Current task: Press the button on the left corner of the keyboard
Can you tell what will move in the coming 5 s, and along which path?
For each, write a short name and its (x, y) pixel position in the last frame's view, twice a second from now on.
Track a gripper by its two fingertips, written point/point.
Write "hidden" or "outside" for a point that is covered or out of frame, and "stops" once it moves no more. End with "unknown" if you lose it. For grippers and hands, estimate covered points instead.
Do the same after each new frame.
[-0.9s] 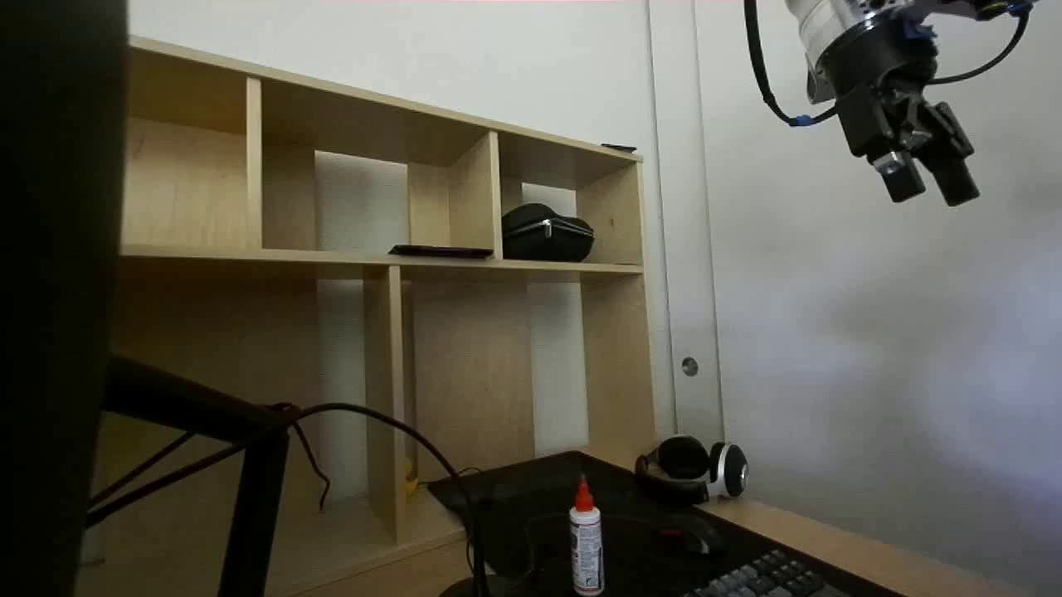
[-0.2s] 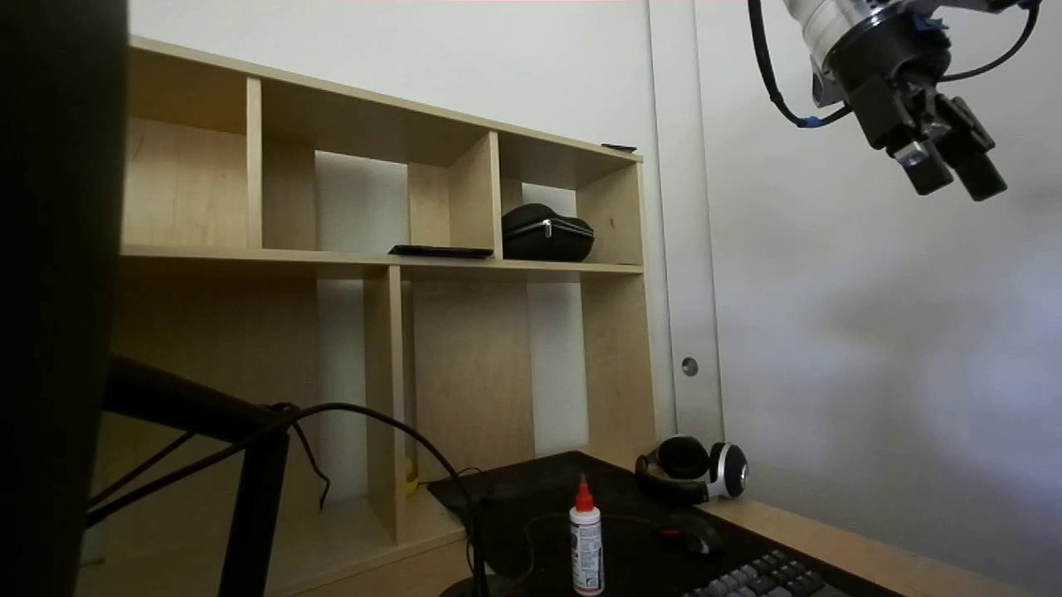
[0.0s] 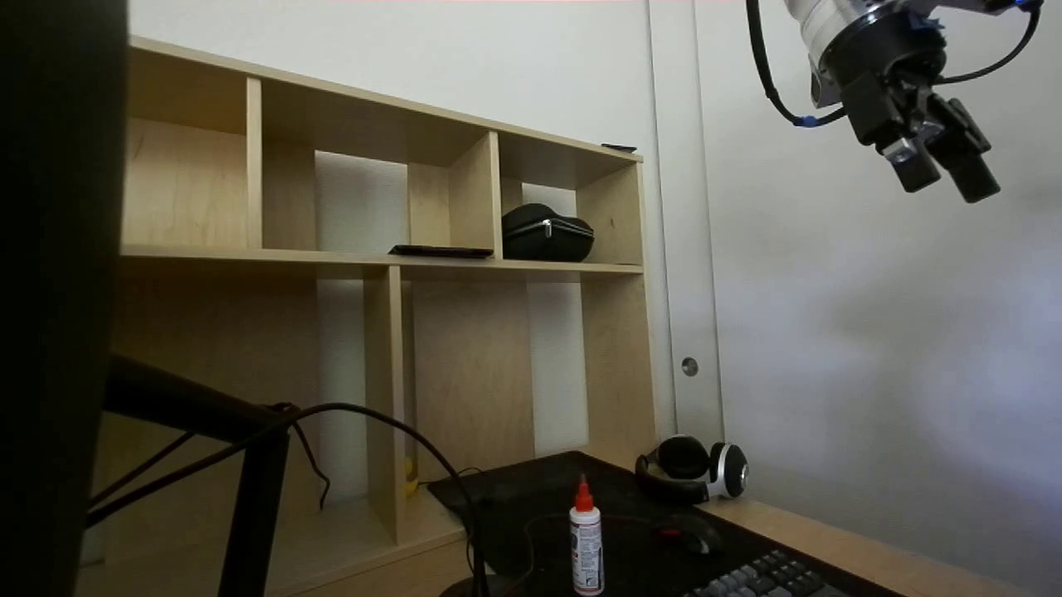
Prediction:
gripper: (978, 198)/(926, 188) (949, 202)/(884, 189) (929, 204)/(860, 191) (929, 204)/(860, 191) (862, 233)/(790, 225) (863, 260)/(785, 256) (756, 308)/(677, 302) (715, 330)/(634, 327) (669, 428)/(583, 431) (630, 447)/(544, 451) (621, 494)/(536, 503)

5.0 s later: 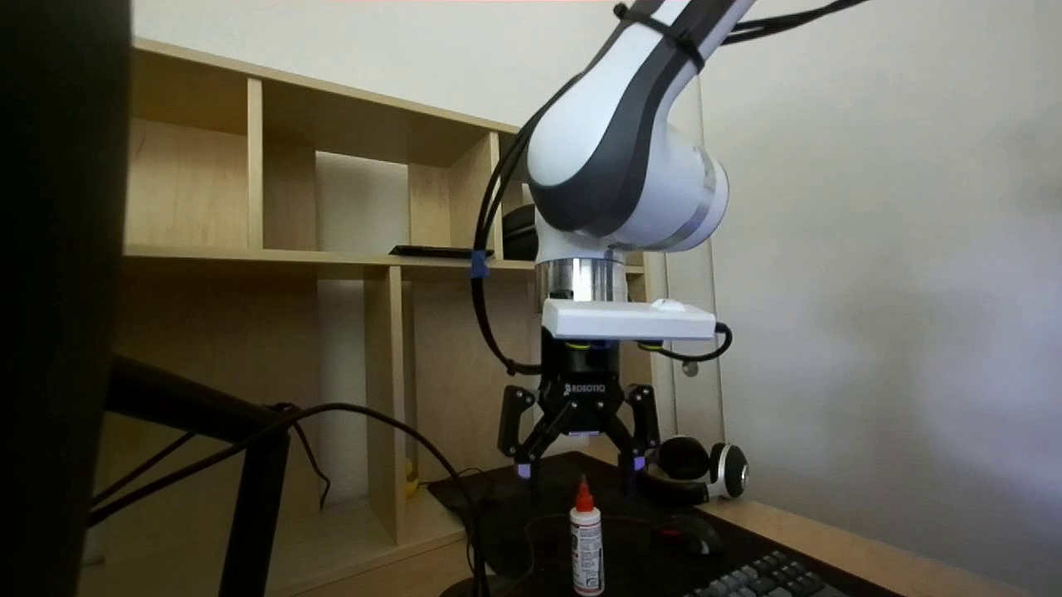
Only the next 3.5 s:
gripper: (621, 494)/(536, 503) (600, 537)/(513, 540) (591, 566)/(504, 571) (579, 579)/(495, 583) (587, 588)/(502, 595) (580, 589)/outside outside outside

